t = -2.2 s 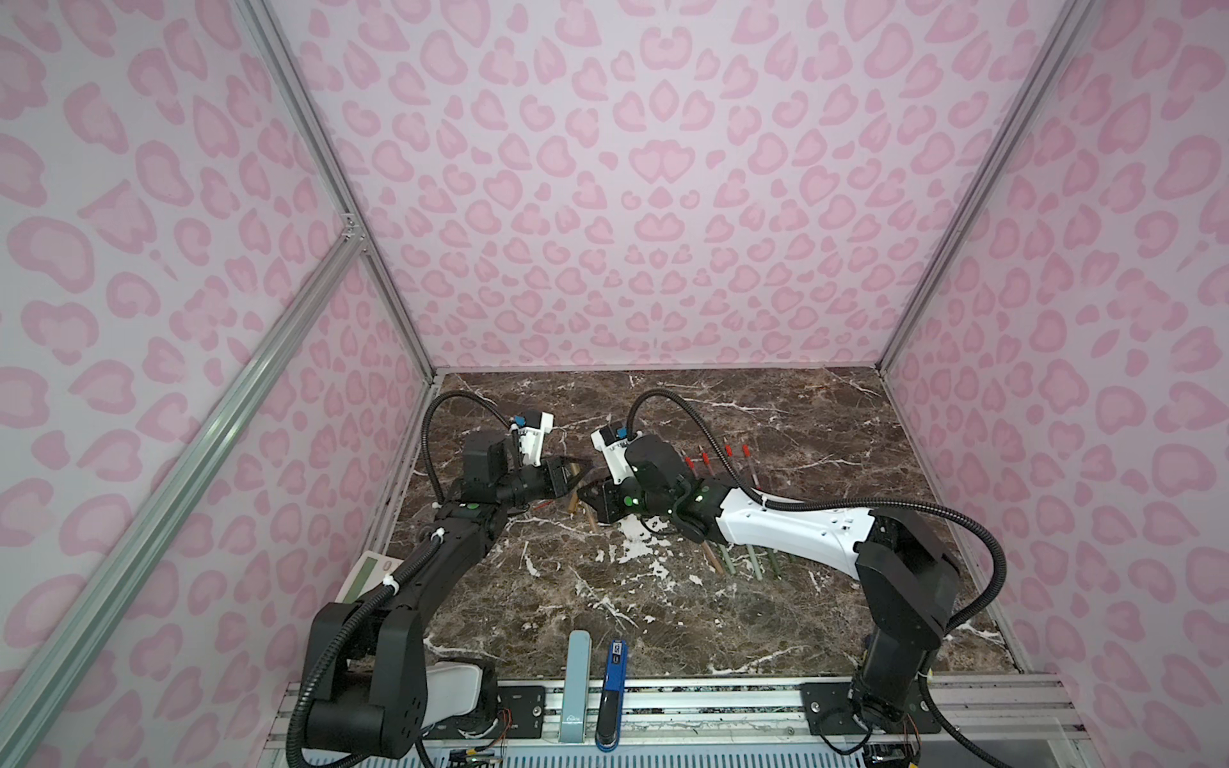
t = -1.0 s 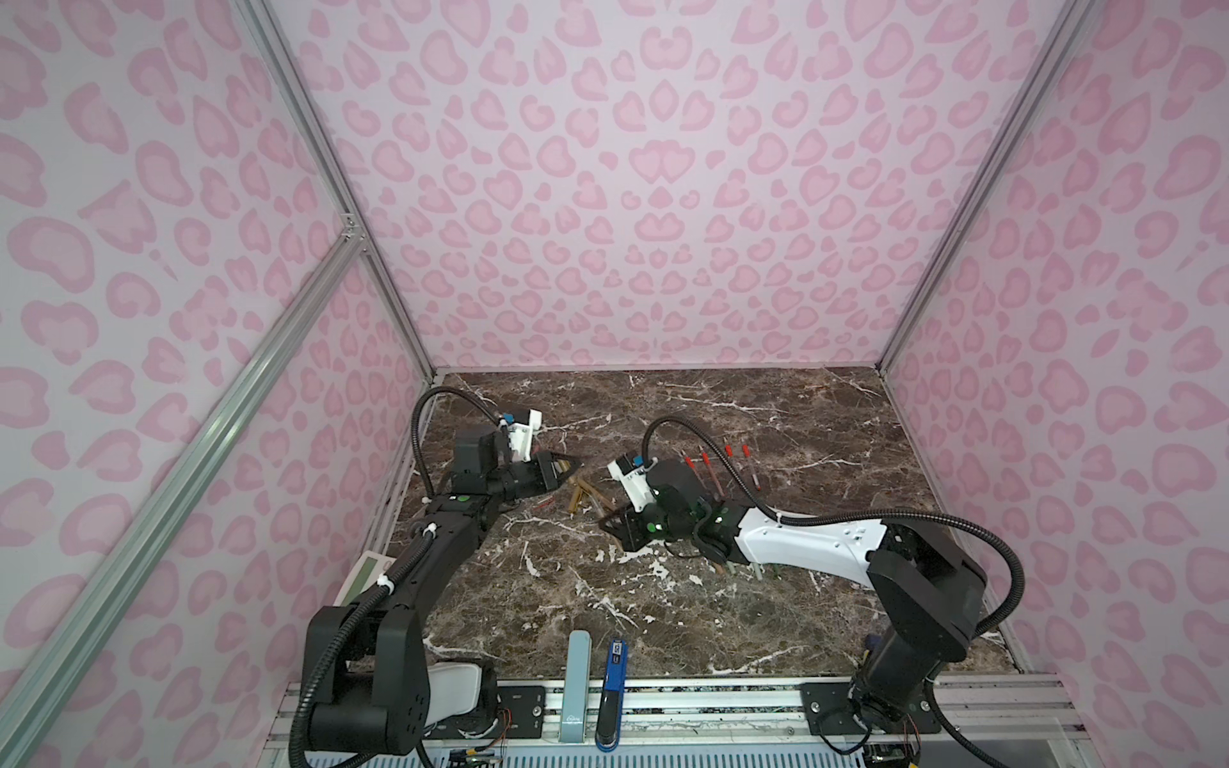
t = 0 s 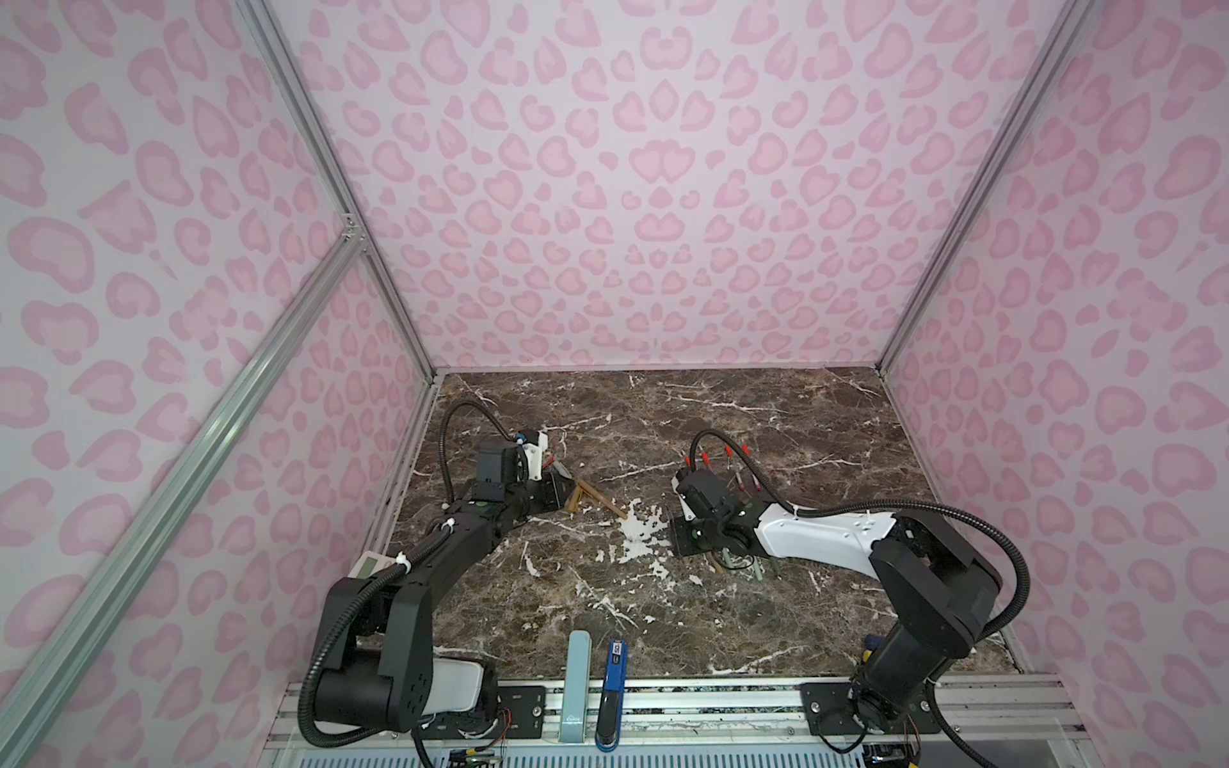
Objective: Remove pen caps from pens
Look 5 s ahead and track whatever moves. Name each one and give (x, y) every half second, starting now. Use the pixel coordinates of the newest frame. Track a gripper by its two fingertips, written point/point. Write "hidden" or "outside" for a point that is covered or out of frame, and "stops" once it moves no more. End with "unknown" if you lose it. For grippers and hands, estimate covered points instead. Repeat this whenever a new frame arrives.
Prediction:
tan pen cap: (570, 493) hidden (597, 516) stops
orange pen body: (601, 499) (601, 499) (601, 499) (601, 499) (601, 499) (599, 497) (601, 496) (615, 480) (605, 470) (586, 475) (577, 479)
orange pen cap: (584, 486) (584, 486) (584, 486) (584, 486) (583, 485) (580, 484) (583, 482) (601, 468) (591, 456) (576, 461) (566, 463)
robot's left gripper: (569, 485)/(574, 484) (588, 504)/(592, 503) (584, 510)/(596, 506) (576, 493)/(596, 489) (518, 459)/(555, 451) (487, 453)/(525, 442) (488, 451)/(524, 439) (491, 451)/(526, 438) (528, 455)/(552, 442) (561, 454)/(578, 447) (569, 454)/(572, 453)
robot's right gripper: (674, 538)/(677, 538) (678, 536)/(690, 534) (677, 520)/(692, 517) (646, 511)/(661, 507) (599, 499)/(614, 493) (590, 493)/(602, 485) (595, 495)/(603, 490) (627, 478)/(629, 476) (609, 470)/(612, 469) (577, 477)/(580, 475) (568, 477)/(571, 475)

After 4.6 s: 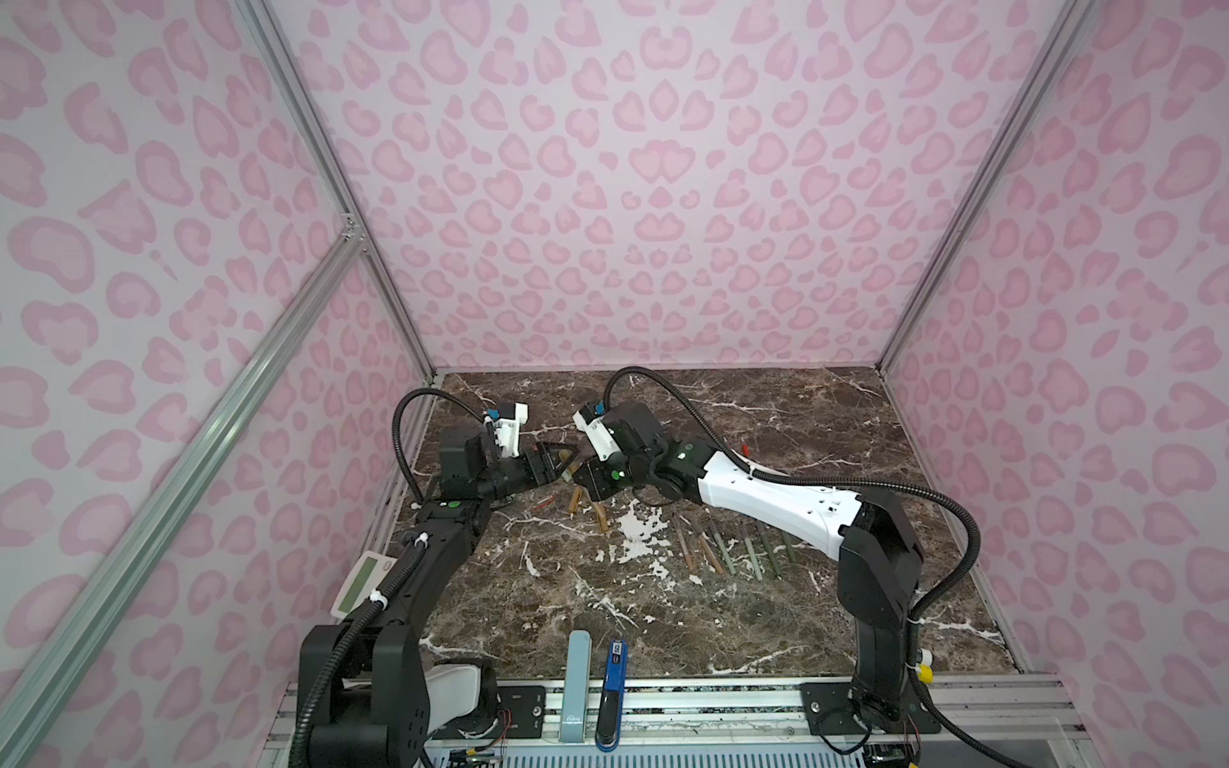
orange pen body: (582, 476) (576, 480) (576, 486) (575, 488) (591, 505) (647, 537) (669, 552) stops
orange pen cap: (572, 463) (565, 463) (561, 460) (559, 459) (554, 463) (536, 458) (548, 493) (558, 513) stops
robot's left gripper: (563, 454)/(577, 449) (570, 453)/(571, 453) (567, 454)/(569, 453) (566, 455)/(568, 453) (546, 446)/(549, 444) (530, 452)/(534, 451) (547, 491)/(551, 490) (553, 516)/(558, 515) (548, 514)/(560, 510) (531, 485)/(568, 482) (494, 454)/(542, 459)
robot's right gripper: (575, 478)/(578, 476) (567, 478)/(573, 476) (572, 494)/(582, 489) (568, 486)/(569, 485) (596, 521)/(598, 520) (642, 531)/(644, 531) (663, 539)/(665, 539) (662, 538)/(677, 534) (703, 499)/(734, 494) (785, 477)/(837, 482) (824, 488)/(878, 498)

